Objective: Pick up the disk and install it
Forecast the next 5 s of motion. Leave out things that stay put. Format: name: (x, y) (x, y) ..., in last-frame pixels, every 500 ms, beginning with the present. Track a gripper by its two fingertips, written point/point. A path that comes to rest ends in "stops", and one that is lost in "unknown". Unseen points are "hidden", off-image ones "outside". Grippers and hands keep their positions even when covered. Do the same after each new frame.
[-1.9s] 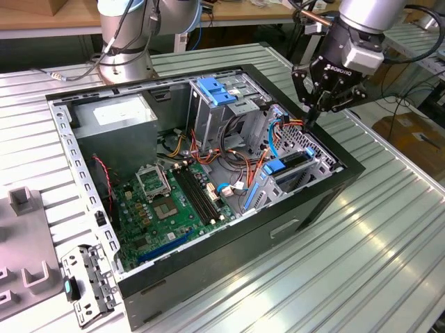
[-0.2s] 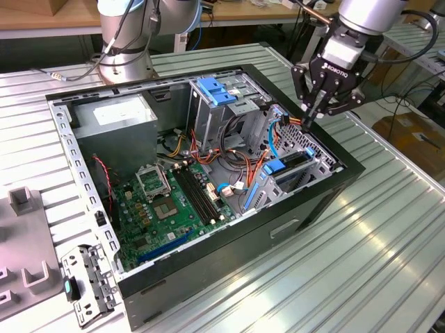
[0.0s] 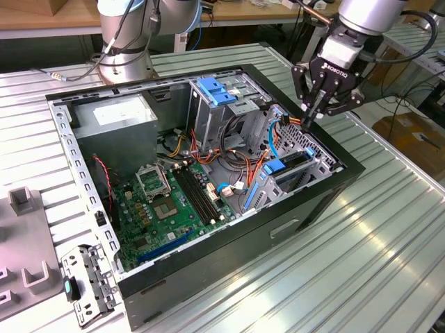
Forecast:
gripper: (305, 121)/(308, 122) (303, 121)/(306, 123) (302, 122)/(305, 124) (301, 123)/(303, 125) (298, 124)/(301, 126) (298, 124)/(300, 126) (298, 124)/(300, 126) (300, 126)/(302, 128) stops

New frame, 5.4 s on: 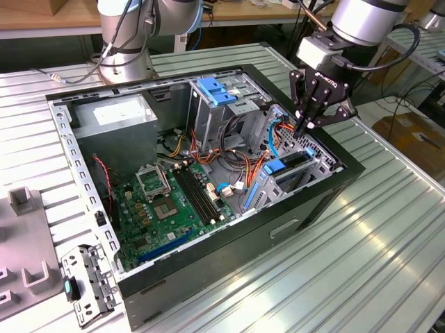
SATA power connector with coloured wires: (290, 131) (289, 133) (289, 134) (288, 136) (289, 137) (289, 138) (289, 138) (290, 139) stops
gripper: (300, 129)/(302, 131) (300, 130)/(303, 132) (300, 133)/(302, 136) (297, 136)/(300, 138) (299, 139)/(302, 141) (299, 139)/(302, 141) (299, 139)/(302, 141) (300, 139)/(302, 142) (301, 141)/(303, 144) stops

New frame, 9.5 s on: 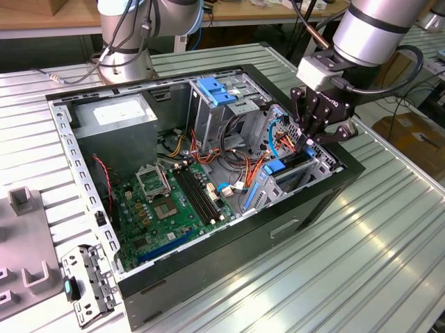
gripper: (302, 147)/(302, 147) (302, 147)/(302, 147) (302, 147)/(302, 147) (302, 147)/(302, 147) (298, 148)/(298, 148) (289, 152)/(289, 152) (289, 151)/(289, 151) (292, 140)/(293, 141) (294, 135)/(294, 136) (294, 129)/(295, 130) (294, 124)/(294, 125)

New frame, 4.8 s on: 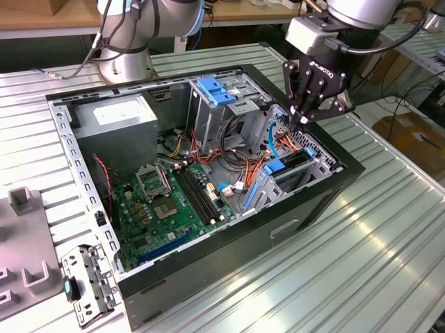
gripper: (295, 127)/(295, 127) (292, 121)/(292, 121) (287, 113)/(287, 114) (286, 111)/(286, 111) (282, 110)/(285, 112) (279, 112)/(284, 116) (279, 115)/(284, 119) (281, 118)/(282, 119) (282, 121)/(283, 122) (282, 123)/(285, 125) (280, 126)/(285, 129)

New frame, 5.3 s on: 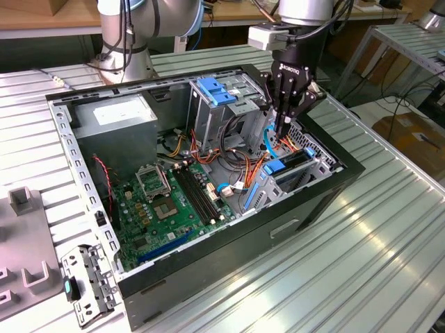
gripper: (281, 128)/(285, 131) (280, 130)/(282, 132) (280, 133)/(282, 134) (281, 135)/(284, 137) (281, 135)/(284, 137) (281, 135)/(284, 137) (282, 138)/(284, 139) (285, 141)/(288, 143) (290, 147)/(293, 149) stops

